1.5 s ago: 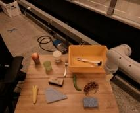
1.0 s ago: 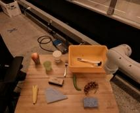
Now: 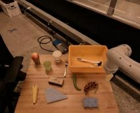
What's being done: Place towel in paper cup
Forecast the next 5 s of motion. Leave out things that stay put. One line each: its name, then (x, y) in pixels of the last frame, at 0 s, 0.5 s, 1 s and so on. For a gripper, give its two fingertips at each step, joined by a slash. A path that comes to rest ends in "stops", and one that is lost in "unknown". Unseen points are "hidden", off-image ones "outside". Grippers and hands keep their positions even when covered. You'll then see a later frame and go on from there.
robot's right gripper: (106, 81)/(103, 68) (106, 81)/(103, 68) (105, 79)/(99, 66) (91, 79)/(84, 67) (88, 80)/(80, 68) (86, 80)/(76, 67) (72, 83)/(60, 73) (64, 94)/(50, 86) (64, 94)/(50, 86) (59, 98)/(47, 89) (55, 102)/(45, 92)

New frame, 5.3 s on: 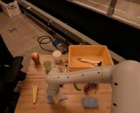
gray folded towel: (54, 96) (55, 96) (55, 94) (55, 90) (52, 75) (52, 73) (52, 68) (51, 60) (51, 55) (52, 53) (53, 52)
robot's right gripper: (56, 103)/(46, 94) (59, 102)/(51, 94) (57, 99)/(54, 96) (54, 93)/(52, 90) (52, 77)/(49, 75) (52, 75)/(50, 73) (51, 71)/(49, 69) (51, 62)/(48, 60) (51, 57)/(49, 54) (51, 57)/(49, 54) (53, 54)/(52, 51)

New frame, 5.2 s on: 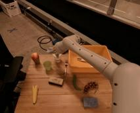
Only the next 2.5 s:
gray folded towel: (54, 52) (54, 51) (55, 51) (56, 52) (57, 53) (57, 53)
robot's right gripper: (54, 53)/(52, 51) (53, 53)/(52, 50) (54, 53)/(53, 50) (58, 58)/(54, 47) (59, 59)/(55, 47) (56, 58)/(52, 46)

